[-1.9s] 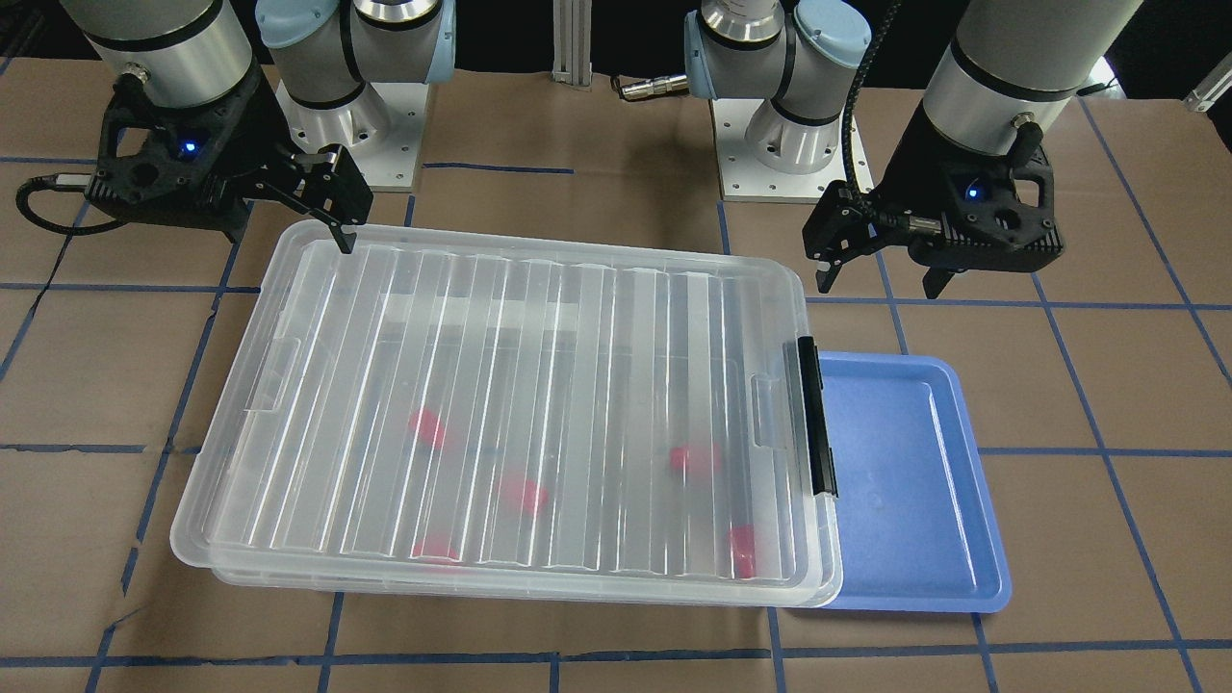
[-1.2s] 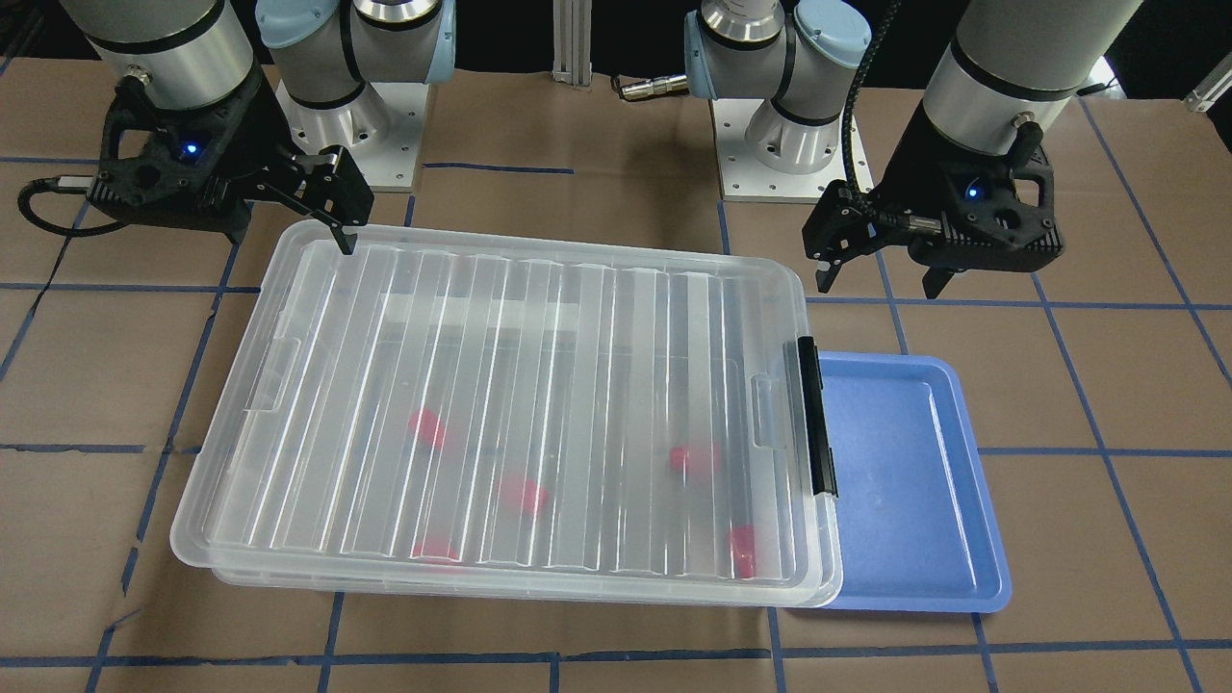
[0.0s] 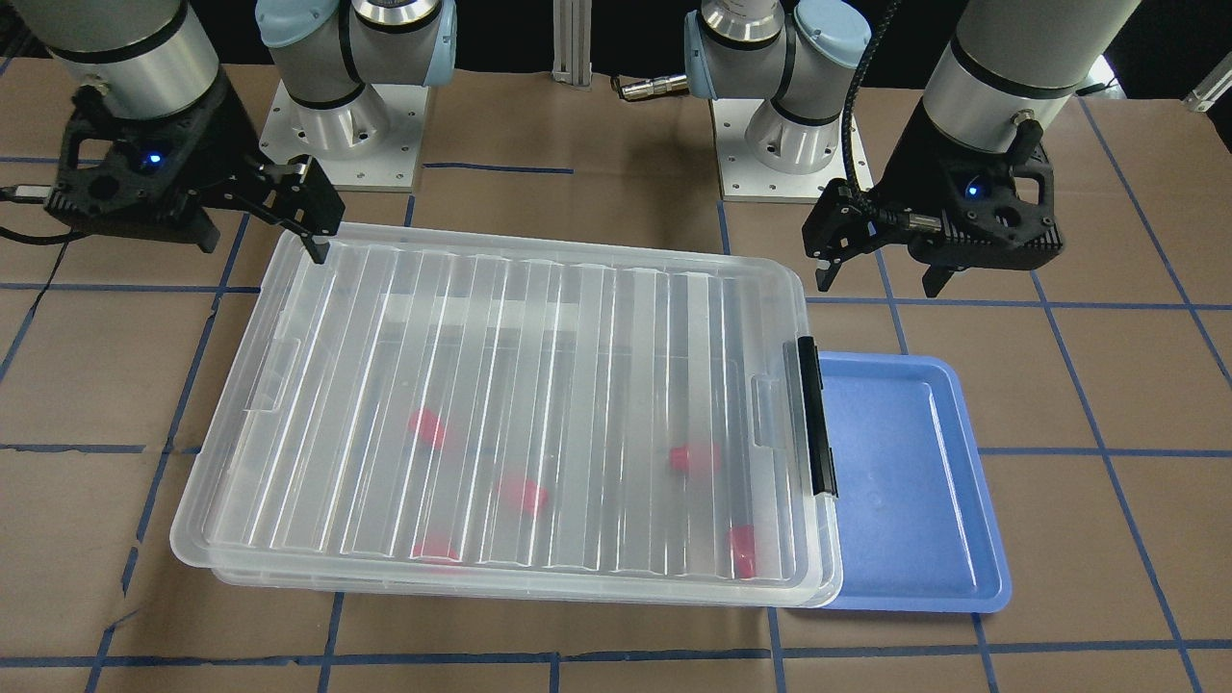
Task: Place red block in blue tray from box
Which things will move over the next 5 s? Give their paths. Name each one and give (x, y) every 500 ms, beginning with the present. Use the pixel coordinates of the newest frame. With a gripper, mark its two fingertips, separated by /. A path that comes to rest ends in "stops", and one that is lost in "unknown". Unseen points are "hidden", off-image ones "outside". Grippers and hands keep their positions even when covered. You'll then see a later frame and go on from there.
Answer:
clear plastic box lid: (516, 410) (516, 410) (511, 409) (495, 408) (467, 405) (405, 402) (348, 398) (294, 393) (285, 393) stops
robot's left gripper: (923, 290)/(825, 284) (921, 291)/(824, 286) (920, 293)/(823, 288) (921, 293)/(823, 288) (920, 292)/(823, 287) (922, 290)/(824, 284) (922, 289)/(824, 284) (920, 302)/(822, 286) (915, 328)/(829, 277) (892, 352)/(837, 280) (827, 427)/(792, 349)
robot's right gripper: (300, 262)/(200, 250) (243, 316)/(154, 301) (265, 345)/(184, 334) (259, 342)/(176, 333) (226, 340)/(139, 333) (169, 340)/(79, 335) (104, 330)/(12, 325) (48, 318)/outside (17, 311)/outside (1, 285)/outside (56, 245)/outside

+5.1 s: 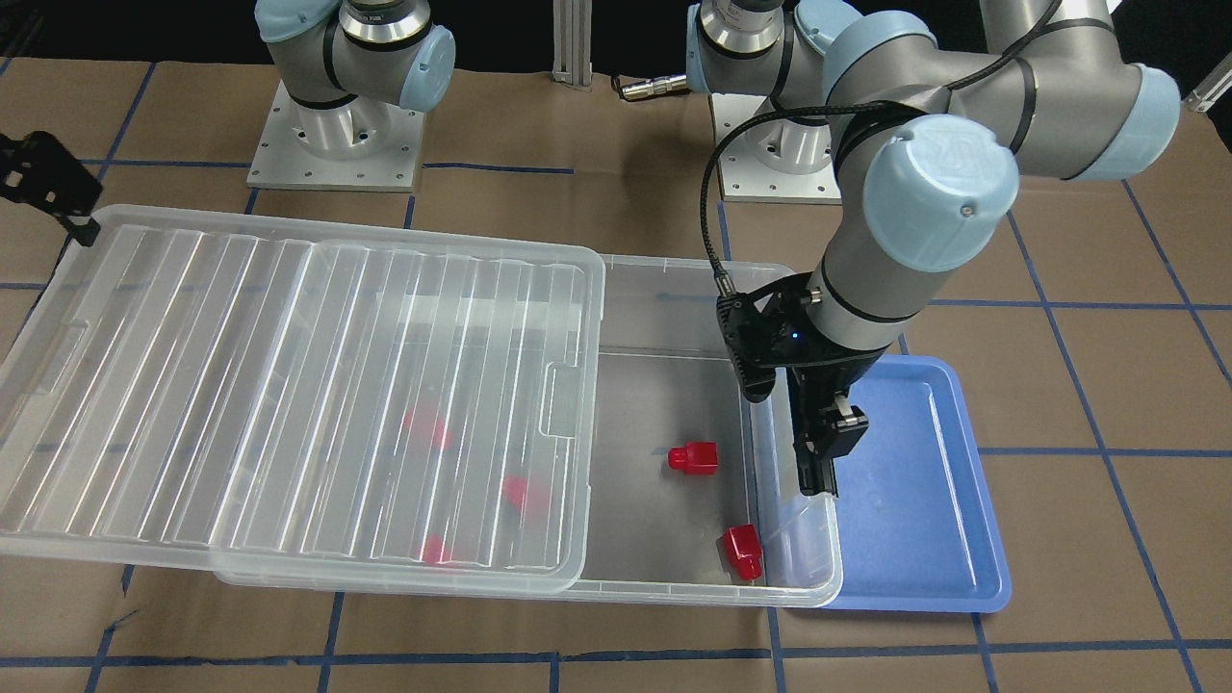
red block: (693, 458) (693, 458) (693, 457) (694, 453) (695, 448) (705, 437) (733, 419) (800, 392) (867, 365) (893, 373) (882, 414)
robot's left gripper: (809, 437)/(777, 359) (734, 472)/(714, 399) (709, 479)/(696, 414) (701, 478)/(690, 417) (696, 463)/(691, 439) (709, 452)/(704, 427) (731, 441)/(724, 413) (758, 421)/(749, 392) (860, 391)/(850, 362) (911, 393)/(901, 366) (884, 437)/(877, 412)
robot's right gripper: (82, 240)/outside (267, 222)/(157, 211) (339, 239)/(235, 231) (340, 242)/(236, 235) (341, 245)/(238, 238) (342, 246)/(239, 239) (341, 246)/(238, 239) (324, 251)/(220, 243) (222, 266)/(116, 256) (30, 273)/outside outside

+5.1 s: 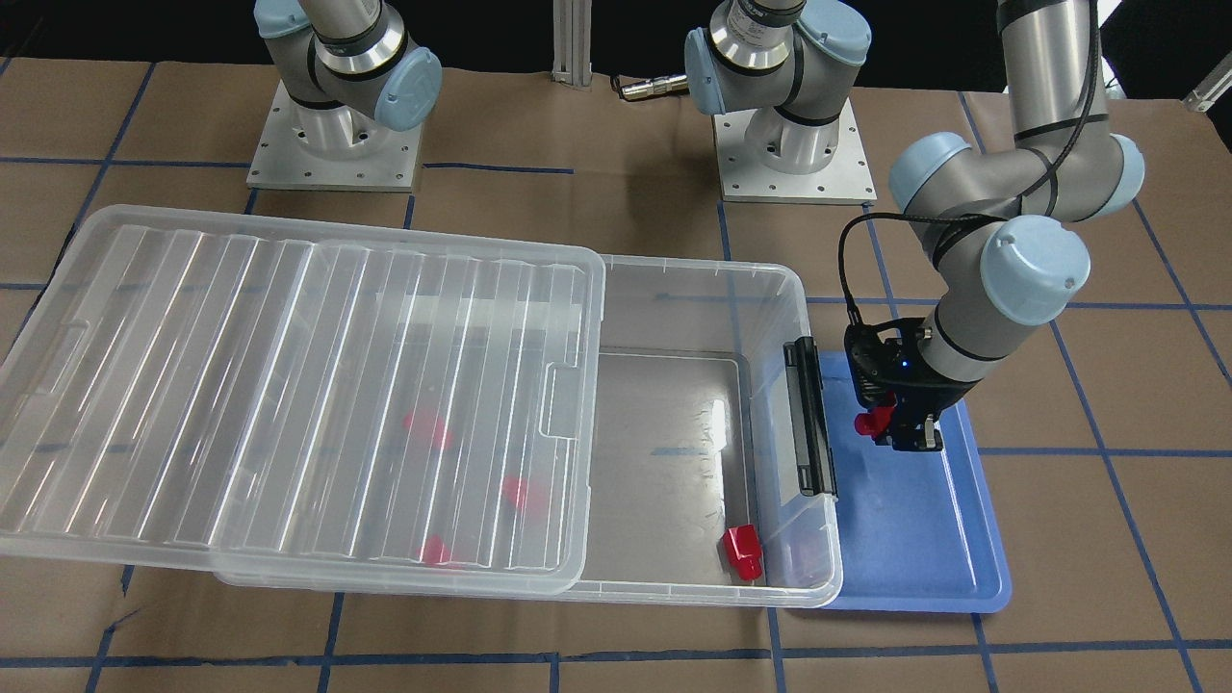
clear plastic box lid: (283, 393) (283, 393) (283, 393) (288, 393) (307, 395) (332, 397) (374, 399) (409, 401) (438, 403) (465, 405) (488, 407)
red block: (880, 422) (876, 433) (871, 444) stops
robot's left gripper: (881, 441)/(875, 416) (877, 466)/(870, 437) (891, 479)/(873, 415) (911, 441)/(886, 370) (939, 363)/(888, 288) (944, 298)/(858, 243) (914, 273)/(820, 241) (874, 256)/(779, 235) (864, 253)/(769, 235) stops
robot's right gripper: outside outside outside (10, 338)/outside (33, 343)/outside (66, 350)/outside (104, 357)/(20, 350) (141, 347)/(60, 342) (173, 344)/(91, 343) (203, 345)/(124, 346) (226, 346)/(148, 349)

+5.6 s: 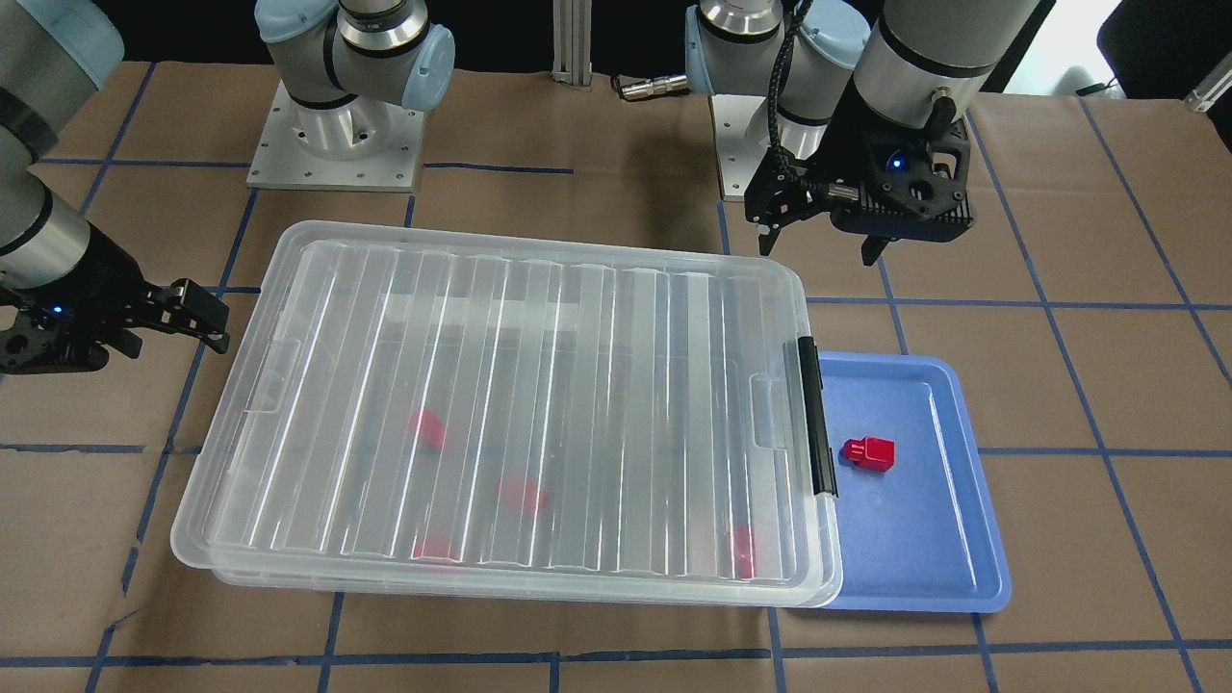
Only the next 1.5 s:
robot's right gripper: (220, 344)/(138, 347) (190, 303)/(94, 305) (266, 251)/(162, 247) (341, 233)/(238, 225)

